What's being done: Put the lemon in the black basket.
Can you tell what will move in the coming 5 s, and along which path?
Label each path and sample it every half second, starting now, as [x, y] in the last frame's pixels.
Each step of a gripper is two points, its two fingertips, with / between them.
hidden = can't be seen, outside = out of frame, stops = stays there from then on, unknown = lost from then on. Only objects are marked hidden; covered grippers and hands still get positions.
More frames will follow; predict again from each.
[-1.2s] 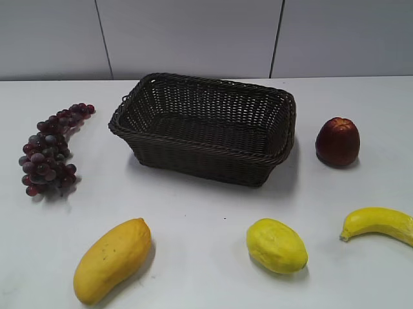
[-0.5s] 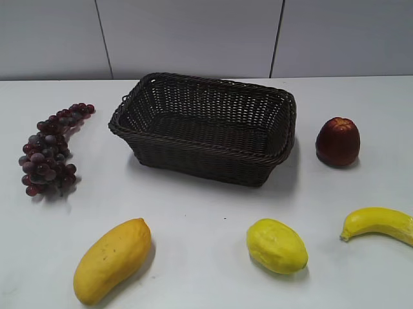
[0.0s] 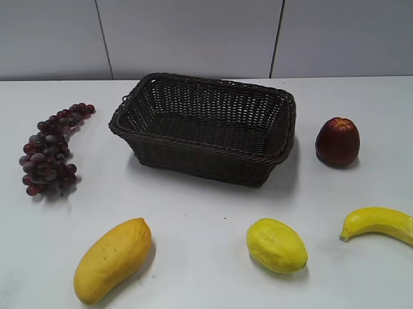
yellow lemon: [277, 246] [277, 246] [277, 246] [277, 244] [277, 241] [278, 237] [264, 211] [242, 172] [220, 134] [206, 122] [196, 117]
robot's right gripper: outside outside [358, 126]/[403, 102] [287, 224]/[320, 195] [259, 246]/[289, 218] [259, 260]/[286, 235] [245, 208]/[274, 186] [218, 96]/[248, 76] [199, 125]/[228, 111] [198, 85]/[232, 72] outside

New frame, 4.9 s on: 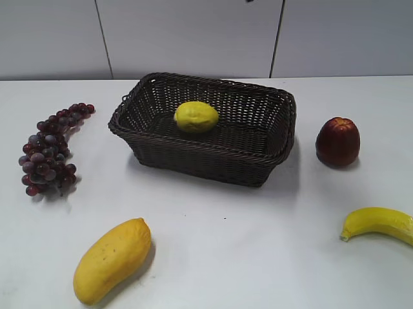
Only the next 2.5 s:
robot's right gripper: outside [352, 19]/outside outside outside outside outside

